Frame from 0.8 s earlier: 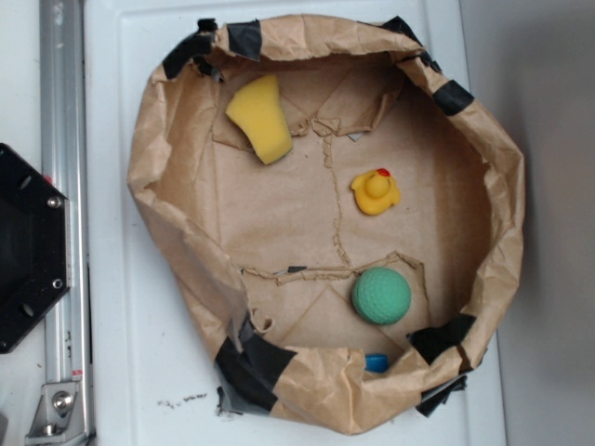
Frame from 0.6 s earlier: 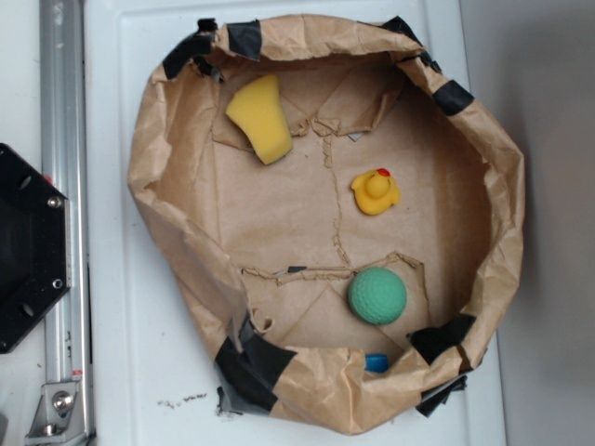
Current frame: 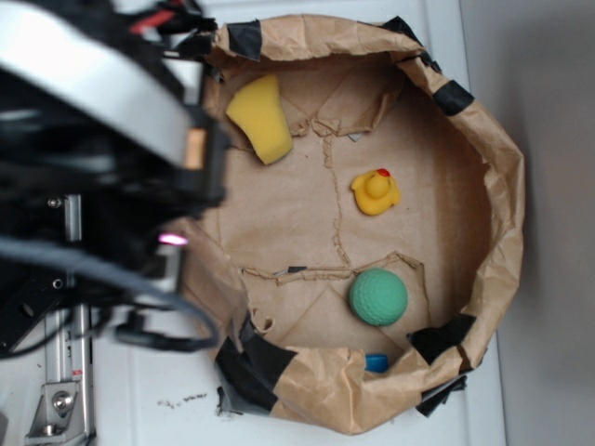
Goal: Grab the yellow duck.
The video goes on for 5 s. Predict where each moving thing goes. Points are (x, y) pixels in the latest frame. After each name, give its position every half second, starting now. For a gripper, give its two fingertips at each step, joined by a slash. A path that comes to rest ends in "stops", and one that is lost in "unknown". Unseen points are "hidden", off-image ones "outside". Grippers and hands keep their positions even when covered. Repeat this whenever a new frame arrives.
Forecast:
yellow rubber duck: (376, 191) (376, 191) (376, 191) (379, 193) (384, 193) (386, 192) (386, 192) (387, 192) (390, 192) hidden hidden
black robot gripper: (173, 271)/(193, 82) (312, 231)/(350, 127) (349, 201)/(386, 126) (359, 192)/(391, 128) (359, 199)/(387, 140) (357, 205)/(379, 148) (340, 214)/(365, 134) (360, 215)/(383, 133) (378, 217)/(402, 148) (382, 219)/(404, 158) (381, 219)/(400, 165)

